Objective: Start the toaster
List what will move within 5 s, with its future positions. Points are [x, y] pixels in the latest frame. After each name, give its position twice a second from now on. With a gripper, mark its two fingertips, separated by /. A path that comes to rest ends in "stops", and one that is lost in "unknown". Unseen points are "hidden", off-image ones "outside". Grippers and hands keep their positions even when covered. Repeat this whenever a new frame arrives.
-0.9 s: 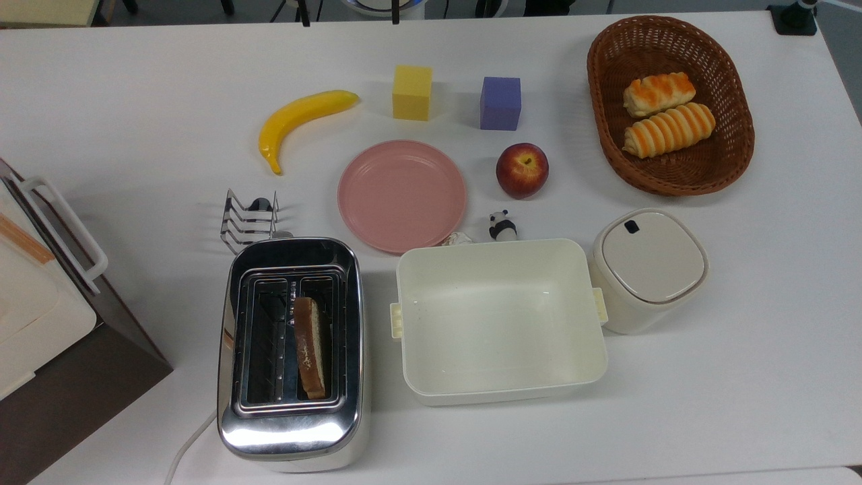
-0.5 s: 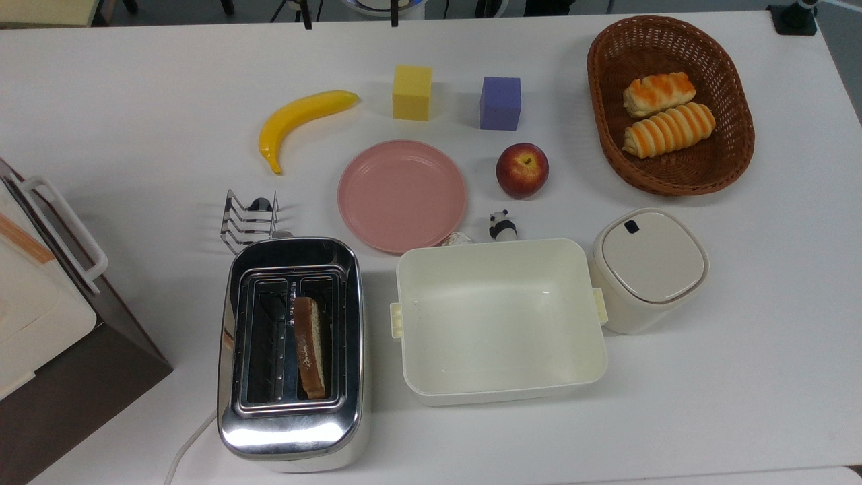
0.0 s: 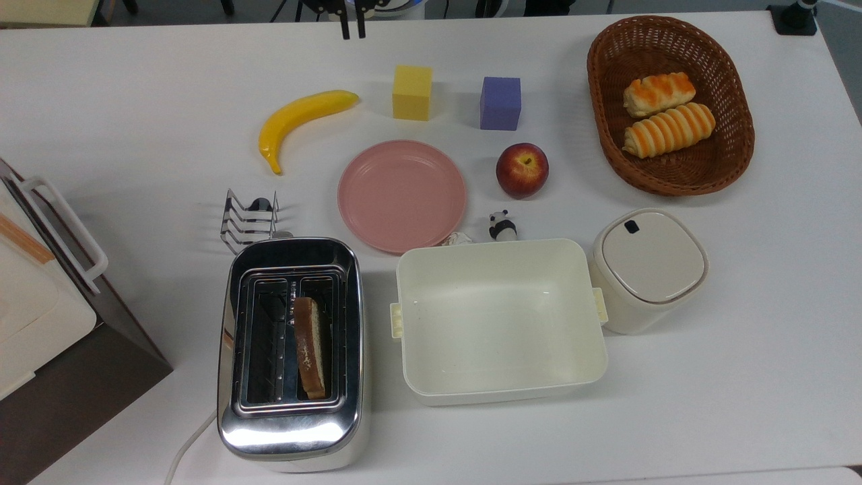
gripper: [347, 35]/[359, 34] [353, 34]/[354, 34] [346, 46]/[347, 46] [302, 109]/[303, 109] [273, 172]/[273, 172] [268, 206]/[269, 206] [273, 230]/[274, 230] [276, 239]/[276, 239] [281, 253]/[282, 253] stops

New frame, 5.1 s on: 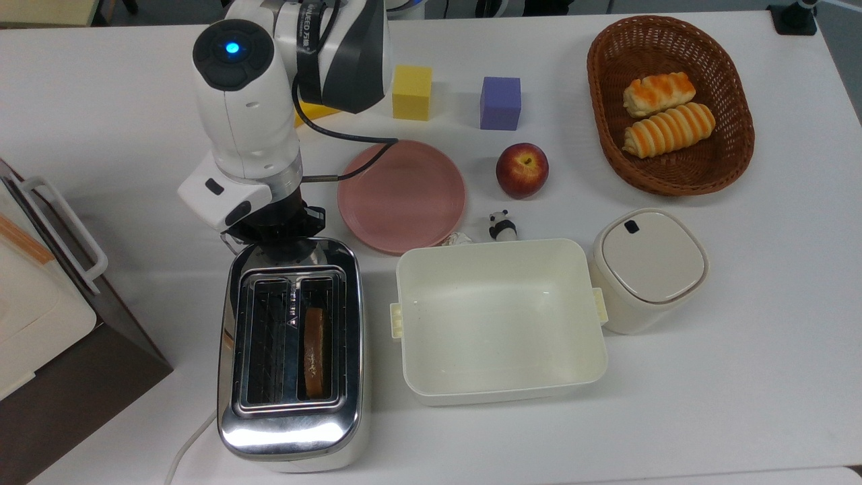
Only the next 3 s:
gripper: [283, 258]/[284, 258] [279, 261]/[280, 261] [285, 238]/[285, 238] [306, 205]/[307, 205] [325, 141]/[347, 141] [322, 59]/[393, 57] [333, 26]/[412, 21]

